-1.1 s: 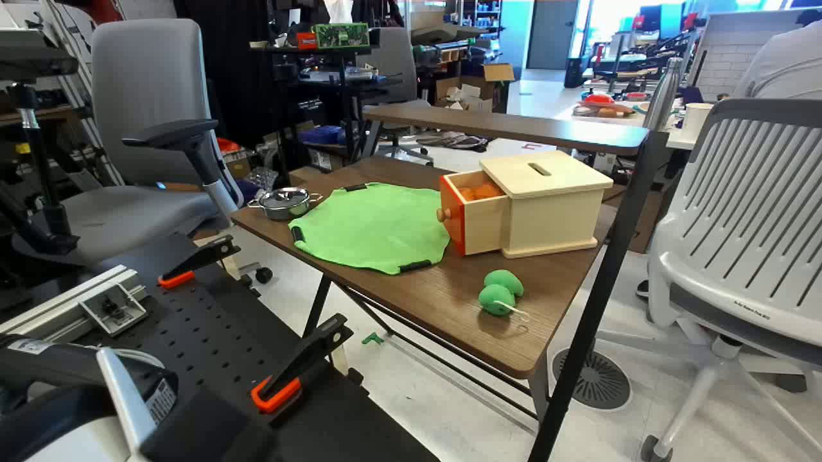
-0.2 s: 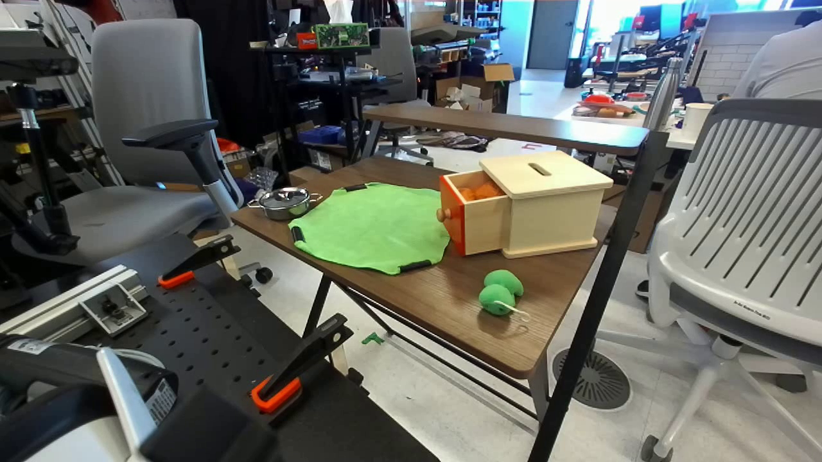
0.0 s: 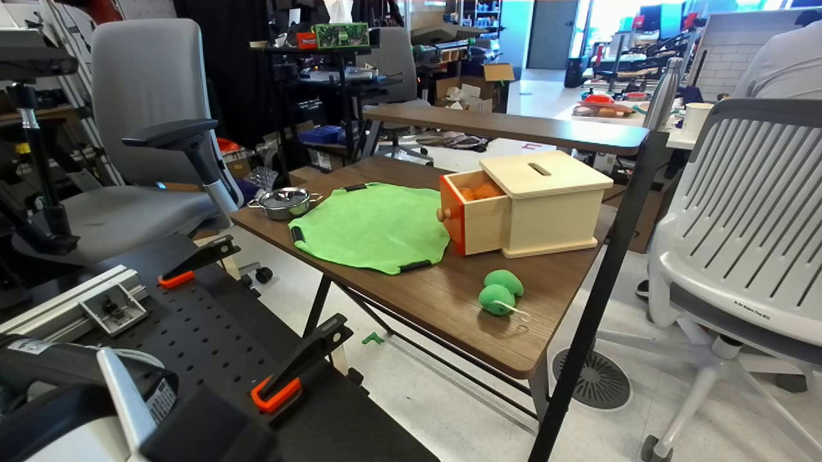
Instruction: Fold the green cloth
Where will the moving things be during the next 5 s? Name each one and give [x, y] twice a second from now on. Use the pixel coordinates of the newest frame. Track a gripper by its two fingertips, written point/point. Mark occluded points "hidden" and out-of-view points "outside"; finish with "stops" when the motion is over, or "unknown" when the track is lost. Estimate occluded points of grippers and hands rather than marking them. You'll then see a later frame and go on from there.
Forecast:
gripper: outside [284, 46]/[243, 19] [288, 105]/[257, 80] [323, 130]/[296, 110] [342, 146]/[319, 130] [350, 161]/[331, 147] [354, 171]/[338, 158] [355, 187]/[340, 173] [355, 194]/[344, 184] [352, 192]/[349, 190] [357, 177]/[357, 177]

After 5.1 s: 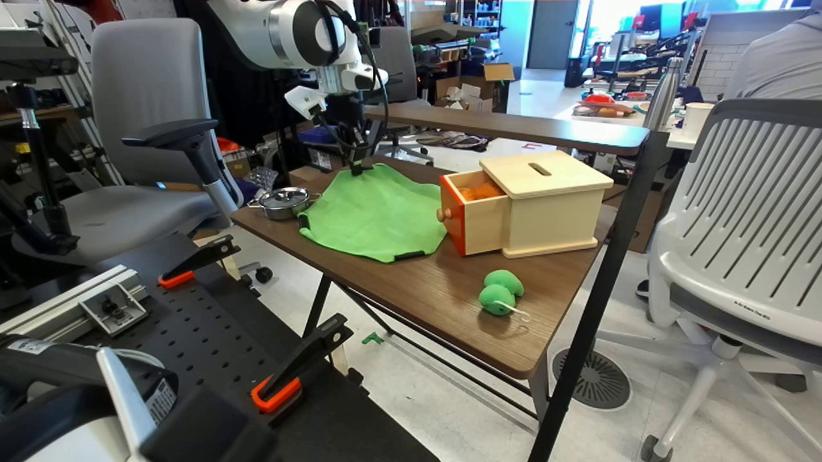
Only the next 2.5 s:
gripper: [358, 174]/[357, 173] [358, 153]/[357, 153] [357, 157]/[357, 157] [364, 177]/[363, 176] [375, 193]/[374, 193] [385, 210]/[385, 209]

